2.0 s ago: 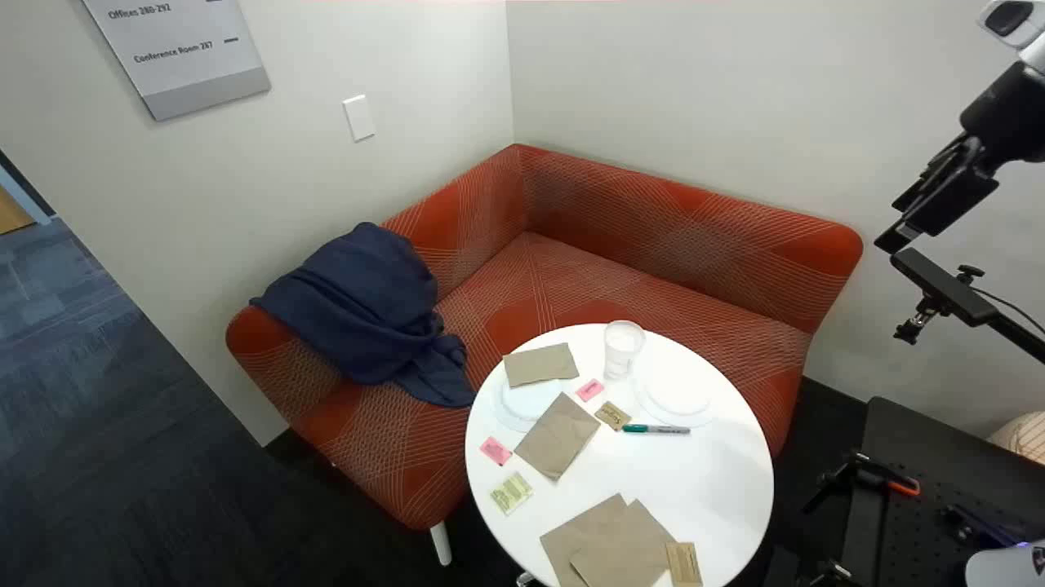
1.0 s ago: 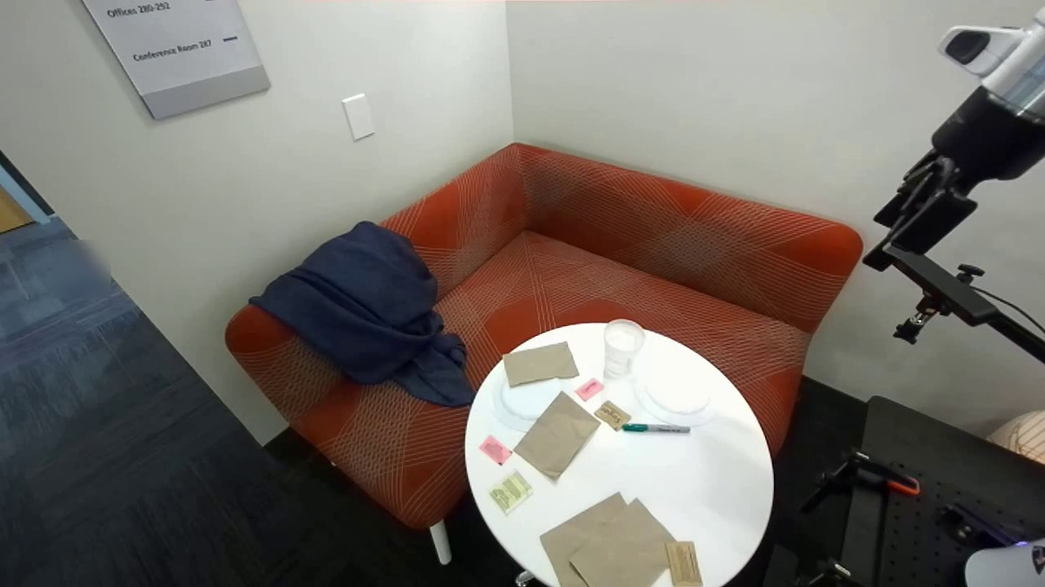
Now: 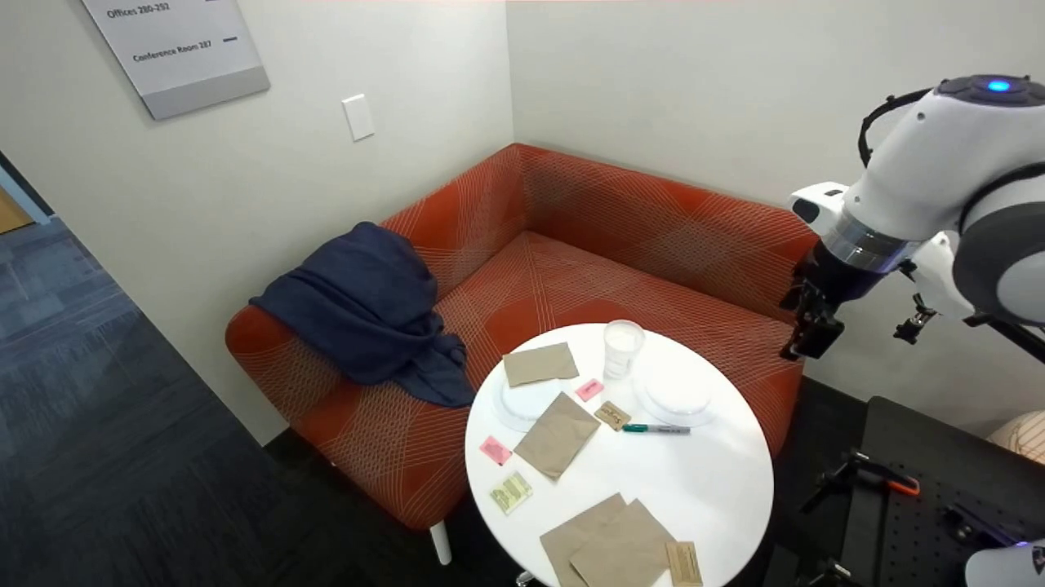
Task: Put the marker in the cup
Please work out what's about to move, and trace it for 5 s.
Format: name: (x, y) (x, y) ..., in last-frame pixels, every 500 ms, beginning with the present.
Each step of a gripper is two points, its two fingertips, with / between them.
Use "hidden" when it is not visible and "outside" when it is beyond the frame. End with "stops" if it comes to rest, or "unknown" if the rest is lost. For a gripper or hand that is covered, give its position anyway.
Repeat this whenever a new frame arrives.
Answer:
gripper: (783, 308)/(785, 353) (760, 338)/(765, 384) (738, 361)/(746, 406) (717, 376)/(725, 419) (699, 379)/(708, 421) (697, 379)/(705, 421) (696, 387)/(704, 429) (681, 394)/(691, 435) (674, 396)/(686, 436) (665, 400)/(677, 440) (653, 403)/(664, 441)

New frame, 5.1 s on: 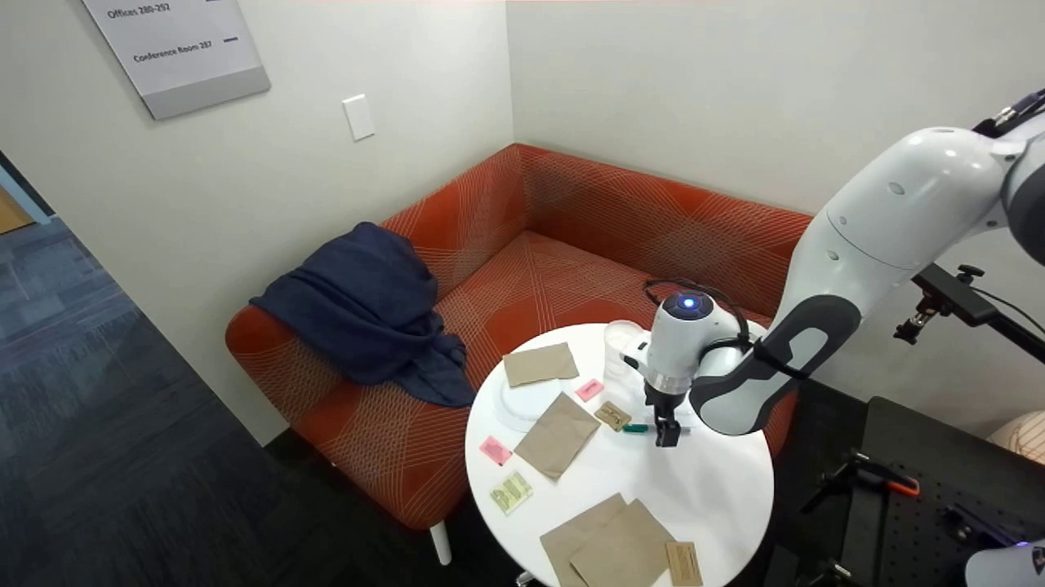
green-capped marker: (656, 429) (654, 426) (651, 424) (649, 409) (647, 382) (647, 357) (647, 350) (638, 332) (625, 321) hidden hidden
gripper: (650, 404)/(660, 442) (638, 418)/(643, 434) (634, 422)/(636, 428) (630, 406)/(631, 412) (626, 379)/(626, 385) (626, 350)/(626, 356) (626, 347)/(627, 353) (611, 324)/(609, 331) (610, 300)/(606, 306) (595, 305)/(590, 311) (611, 287)/(605, 290)

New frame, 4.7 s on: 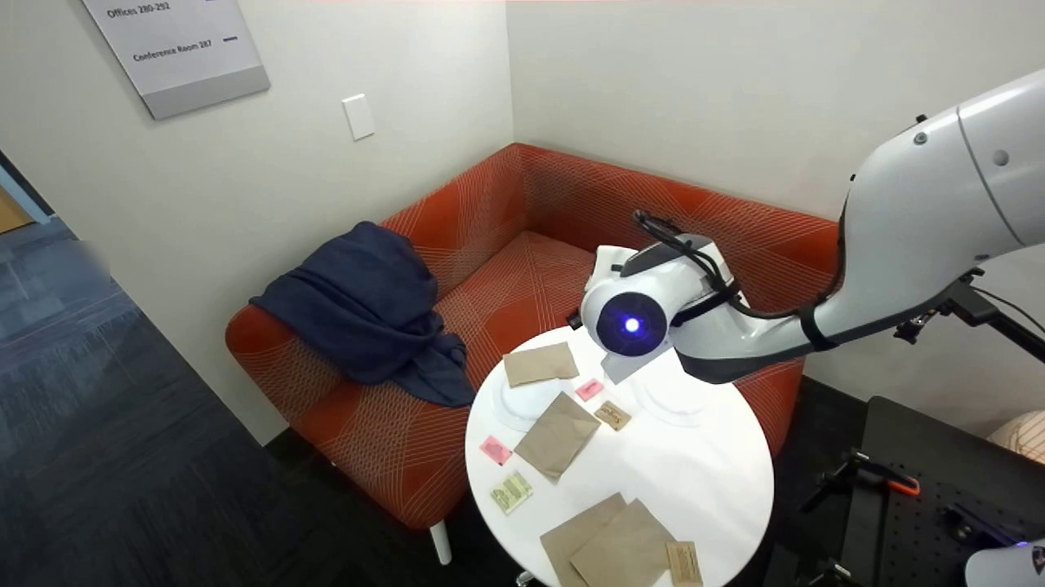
green-capped marker: hidden hidden hidden (629, 300) (628, 299) (626, 294) (627, 296) (629, 306) (631, 315) (632, 324) (630, 332)
gripper: (597, 298)/(591, 302) (627, 280)/(620, 283) (633, 273)/(625, 276) (633, 274)/(626, 275) (634, 277)/(627, 278) (629, 270)/(622, 270) (630, 276)/(623, 276) (635, 287)/(628, 286) (638, 298)/(631, 297) (640, 305)/(633, 304) (636, 309)/(629, 308)

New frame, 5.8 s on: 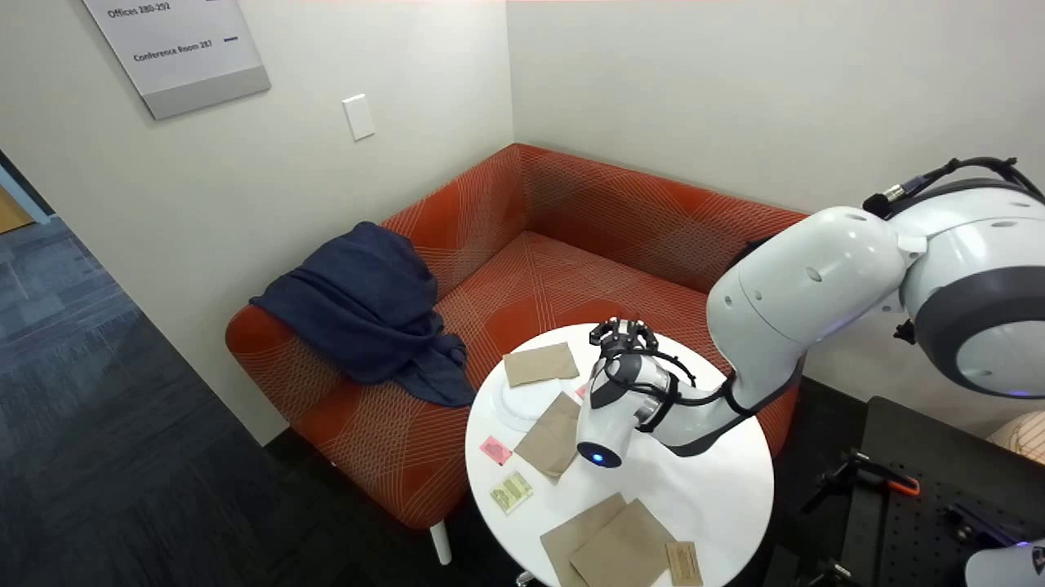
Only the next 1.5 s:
gripper: (636, 318)/(620, 316) (645, 316)/(607, 311) (644, 294)/(602, 286) (652, 270)/(605, 260)

